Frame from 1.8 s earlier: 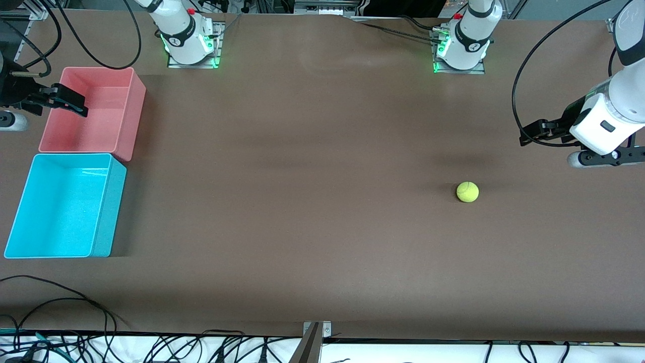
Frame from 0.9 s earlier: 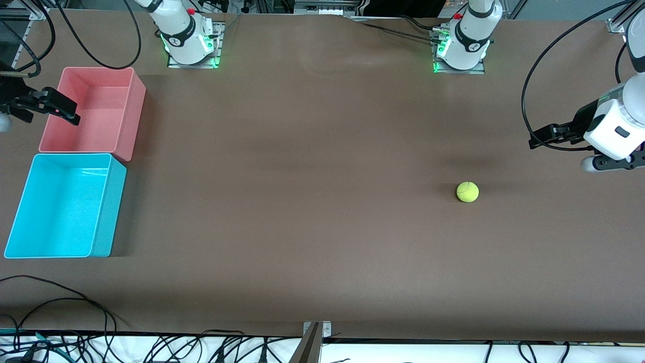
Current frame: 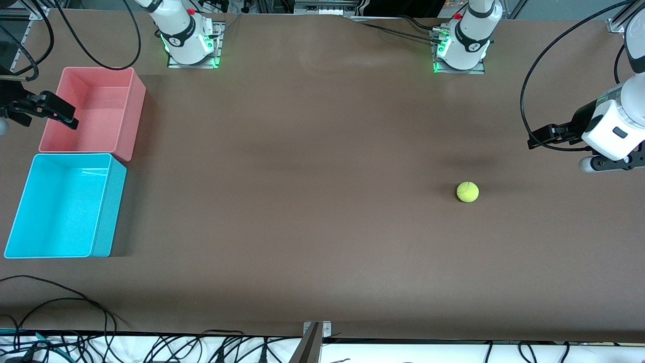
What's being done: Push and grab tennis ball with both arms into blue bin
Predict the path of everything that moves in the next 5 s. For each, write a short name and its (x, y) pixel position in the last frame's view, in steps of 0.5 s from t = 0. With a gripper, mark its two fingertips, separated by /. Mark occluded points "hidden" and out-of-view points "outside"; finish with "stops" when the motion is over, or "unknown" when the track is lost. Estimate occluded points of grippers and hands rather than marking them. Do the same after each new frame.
robot's left gripper: (531, 144)/(568, 140) (531, 144)/(568, 140) (531, 144)/(568, 140) (530, 144)/(568, 140) (531, 144)/(568, 140) (531, 144)/(568, 140) (530, 144)/(568, 140) (531, 145)/(568, 141) (522, 149)/(558, 146) (509, 166)/(542, 163) (494, 172)/(525, 169)

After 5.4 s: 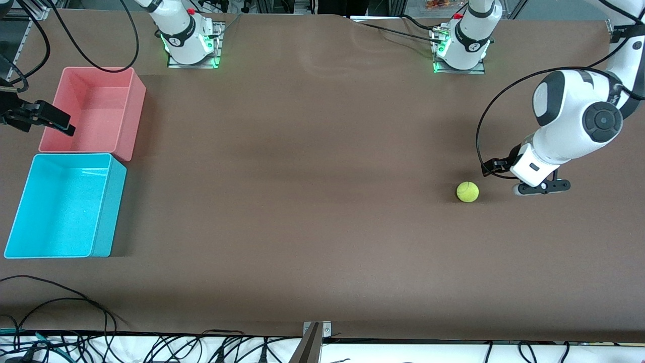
yellow tennis ball: (468, 192) (468, 192) (468, 192) (468, 192) (468, 192) (468, 192) (468, 192) (468, 192) (439, 194) (377, 198) (315, 202)
robot's left gripper: (485, 173)/(514, 170) (479, 167)/(492, 167) (484, 170)/(485, 170) (489, 178)/(490, 179) (492, 187)/(492, 187) (491, 191)/(492, 191) (493, 198)/(493, 198) (489, 200)/(489, 200) (475, 194)/(475, 194) (430, 191)/(430, 192) (444, 194)/(444, 195)

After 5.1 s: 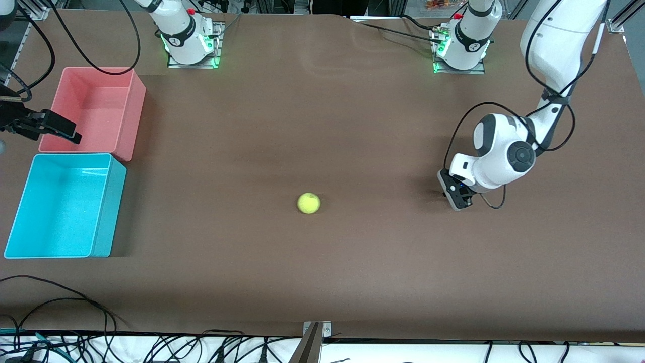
yellow tennis ball: (308, 203) (252, 198) (195, 194) (150, 188) (135, 182) (145, 179) stops
robot's left gripper: (446, 194)/(446, 195) (471, 179)/(480, 196) (477, 169)/(493, 194) (510, 165)/(533, 191) (538, 150)/(568, 176) (569, 124)/(606, 150) (586, 100)/(628, 125) (585, 92)/(630, 109) (577, 90)/(623, 98) stops
robot's right gripper: (40, 137)/(78, 140) (40, 138)/(78, 141) (14, 133)/(51, 140) (19, 133)/(56, 139) (48, 140)/(83, 145) (74, 160)/(106, 166) (98, 178)/(124, 193) (137, 180)/(159, 195) (137, 171)/(160, 184) stops

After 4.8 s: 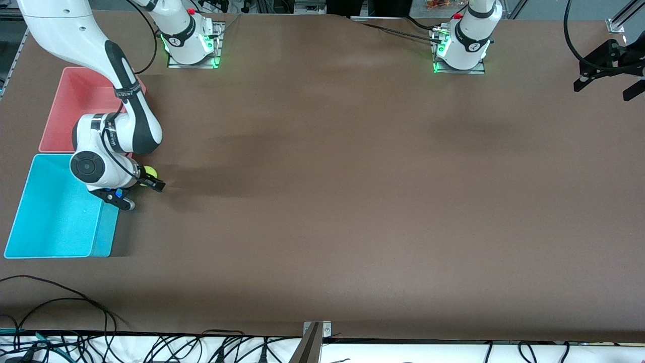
yellow tennis ball: (147, 176) (148, 178) (134, 178) (90, 167) (80, 162) (88, 160) (96, 163) (101, 169) (105, 171) stops
robot's right gripper: (135, 170)/(159, 183) (140, 172)/(157, 180) (129, 174)/(146, 183) (81, 163)/(102, 173) (64, 158)/(84, 162) (79, 159)/(96, 157) (89, 164)/(104, 159) (77, 168)/(99, 161) (60, 171)/(83, 164) (24, 162)/(53, 162) (21, 138)/(56, 143)

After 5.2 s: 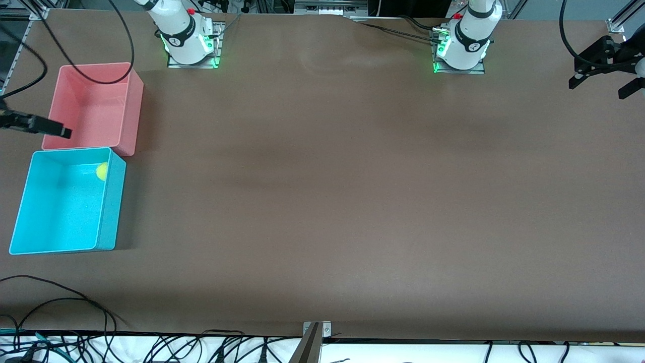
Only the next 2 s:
robot's right gripper: (33, 129)/(68, 135) (46, 123)/(85, 126) (41, 120)/(80, 126) (44, 112)/(82, 117) (46, 111)/(84, 116)

